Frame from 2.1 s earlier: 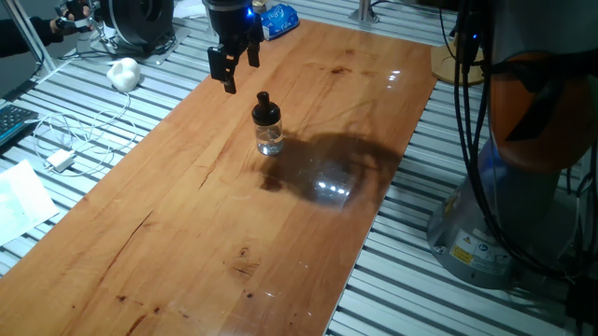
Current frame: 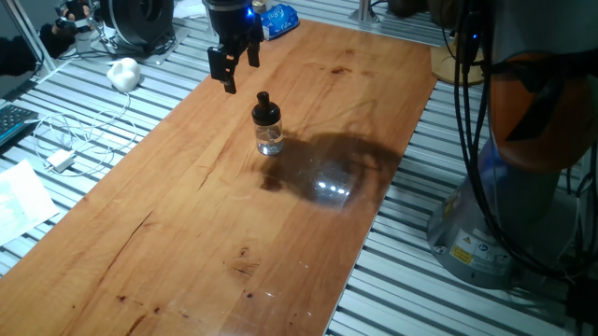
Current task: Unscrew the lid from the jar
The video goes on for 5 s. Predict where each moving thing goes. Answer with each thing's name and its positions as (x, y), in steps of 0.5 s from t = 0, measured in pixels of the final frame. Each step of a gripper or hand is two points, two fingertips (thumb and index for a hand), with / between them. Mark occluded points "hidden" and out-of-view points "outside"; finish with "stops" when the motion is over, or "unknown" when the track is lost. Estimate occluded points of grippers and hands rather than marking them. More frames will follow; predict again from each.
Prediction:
human hand on the left: (86, 28)/(87, 10) (86, 28)/(87, 10) (86, 28)/(87, 10) (86, 28)/(87, 10) (83, 26)/(85, 8) (68, 17)/(67, 4) (55, 10)/(49, 2) (51, 7)/(45, 1) (56, 7)/(50, 1) (66, 5)/(60, 0) (71, 4)/(66, 0)
gripper: (231, 88)/(254, 65) (231, 88)/(254, 65) (231, 88)/(254, 65) (234, 88)/(252, 71) (240, 85)/(249, 77) (244, 82)/(244, 82) (244, 81)/(244, 81) (245, 81)/(245, 81) (247, 85)/(256, 77) (248, 85)/(265, 73) (252, 86)/(271, 75)

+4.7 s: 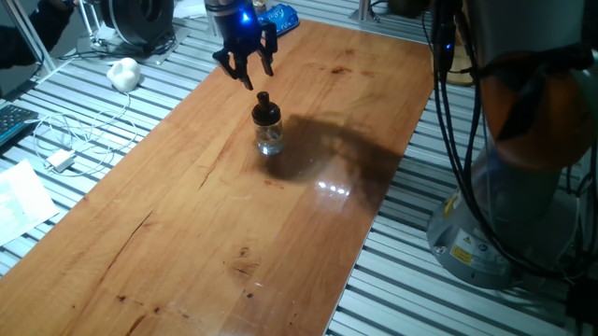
human hand on the left: (69, 5)/(64, 0) (73, 4)/(68, 0) (69, 4)/(64, 0) (66, 3)/(61, 0) (57, 5)/(53, 0) (57, 5)/(53, 0) (57, 6)/(53, 1) (58, 10)/(55, 2) (60, 13)/(56, 3) stops
gripper: (249, 85)/(267, 73) (253, 86)/(272, 77) (252, 86)/(272, 77) (252, 86)/(272, 77) (252, 85)/(272, 77) (248, 85)/(277, 74) (253, 89)/(282, 79) (251, 94)/(280, 84) (251, 102)/(280, 92) (250, 105)/(279, 97) (248, 108)/(279, 99)

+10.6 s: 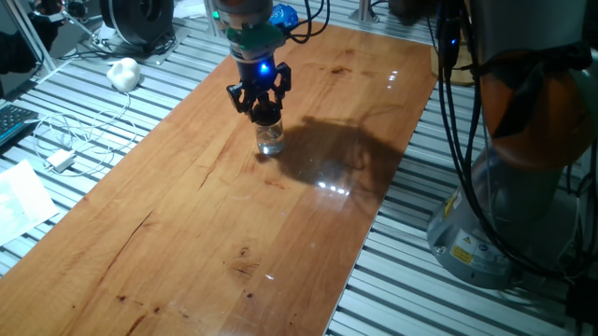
human hand on the right: outside outside outside (376, 53)/(358, 54) (303, 129)/(276, 114) (284, 145)/(257, 141) stops

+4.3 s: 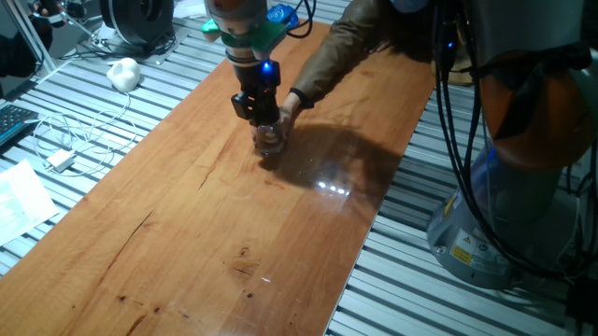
human hand on the left: (55, 22)/(44, 11) (57, 22)/(48, 11) (59, 22)/(51, 10) (62, 22)/(56, 9) (63, 22)/(58, 8) stops
gripper: (255, 122)/(270, 105) (253, 121)/(272, 103) (248, 119)/(277, 99) (247, 117)/(280, 100) (246, 115)/(282, 103) (246, 114)/(283, 106) (246, 113)/(283, 108) (247, 111)/(283, 111) (247, 109)/(282, 114) (251, 112)/(280, 115) (253, 113)/(278, 115)

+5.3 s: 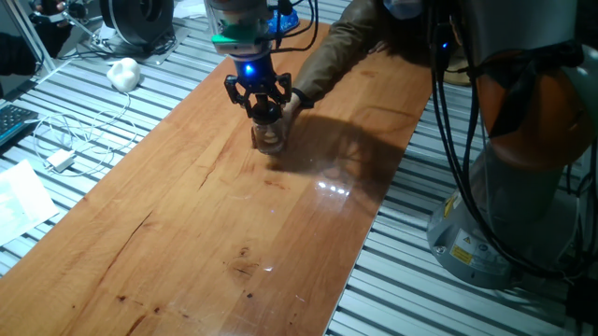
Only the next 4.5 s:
human hand on the left: (64, 23)/(61, 7) (63, 22)/(58, 9) (62, 22)/(55, 9) (60, 21)/(50, 9) (58, 21)/(45, 9) stops

